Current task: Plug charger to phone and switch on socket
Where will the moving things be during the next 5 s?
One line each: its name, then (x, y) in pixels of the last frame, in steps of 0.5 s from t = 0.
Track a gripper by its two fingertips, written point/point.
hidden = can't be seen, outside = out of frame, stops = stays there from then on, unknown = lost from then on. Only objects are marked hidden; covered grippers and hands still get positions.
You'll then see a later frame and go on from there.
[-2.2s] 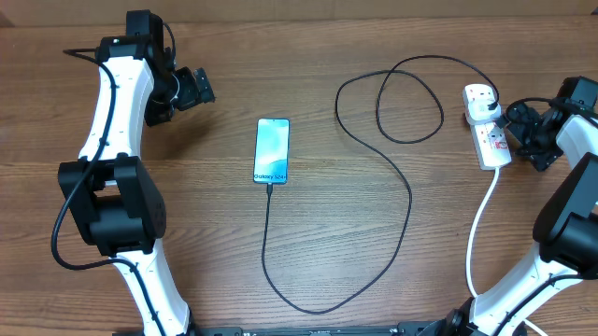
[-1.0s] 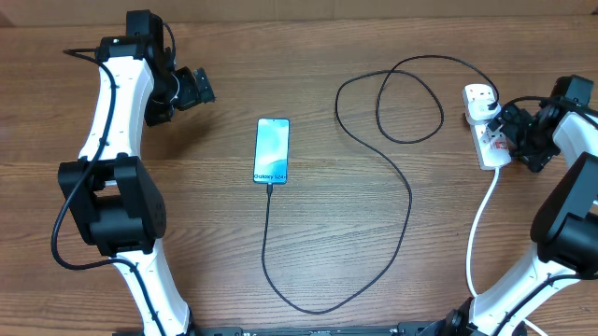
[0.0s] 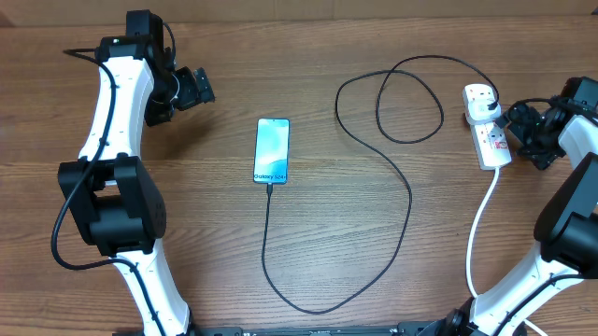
robot's right gripper: (498, 123)/(527, 151) (496, 124)/(525, 153) (491, 133)/(521, 161) (513, 117)/(547, 139) (519, 122)/(534, 129) (527, 126)/(527, 126) (523, 124)/(523, 124) (511, 117)/(533, 126) (493, 121)/(531, 136) (498, 118)/(535, 137) (507, 117)/(541, 142)

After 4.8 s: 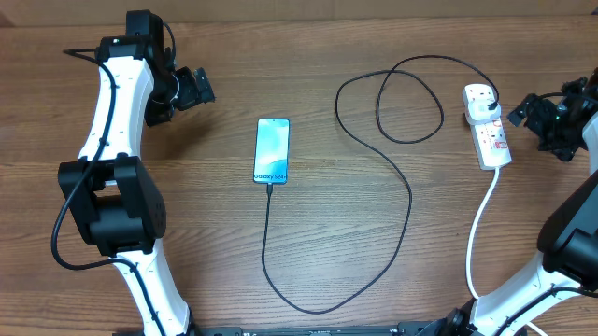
robot's right gripper: (510, 118)/(544, 143) (500, 117)/(535, 141) (499, 125)/(533, 148) (497, 123)/(530, 148) (494, 126)/(525, 150) (504, 122)/(534, 148) (498, 120)/(530, 145) (495, 123)/(528, 147) stops

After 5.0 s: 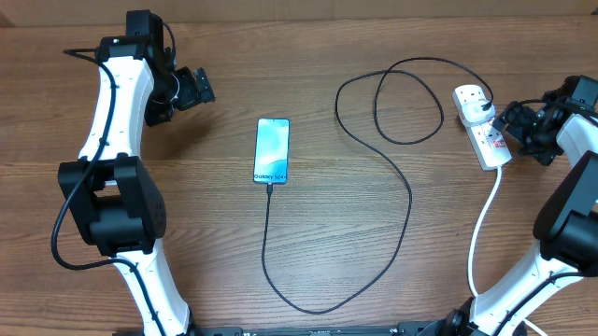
robot's right gripper: (496, 125)/(529, 148) (498, 125)/(531, 149) (496, 124)/(527, 148) (492, 122)/(523, 145) (493, 121)/(524, 144) (492, 122)/(523, 145) (488, 126)/(520, 150) (484, 126)/(518, 148) (488, 125)/(525, 143) (505, 111)/(532, 136) (484, 127)/(511, 152)

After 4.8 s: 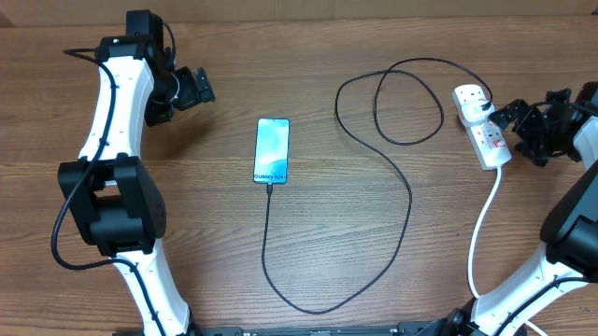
robot's right gripper: (490, 120)/(516, 145) (485, 142)/(515, 166) (488, 144)/(520, 168) (508, 122)/(544, 146) (508, 122)/(544, 146) (508, 122)/(543, 146) (508, 122)/(543, 146) (508, 122)/(543, 146) (508, 122)/(543, 146) (508, 122)/(543, 146) (520, 96)/(563, 117)

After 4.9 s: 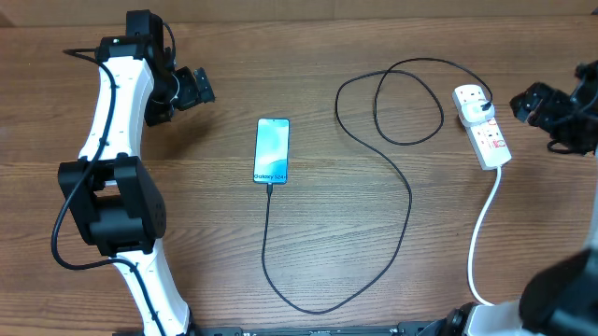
robot's right gripper: (515, 101)/(557, 123) (507, 83)/(557, 98) (439, 95)/(495, 89) (455, 147)/(520, 133) (446, 207)/(506, 192) (426, 227)/(478, 213) (415, 229)/(465, 211) (421, 198)/(478, 173) (412, 196)/(464, 174) (400, 202)/(445, 184) (400, 202)/(446, 184)

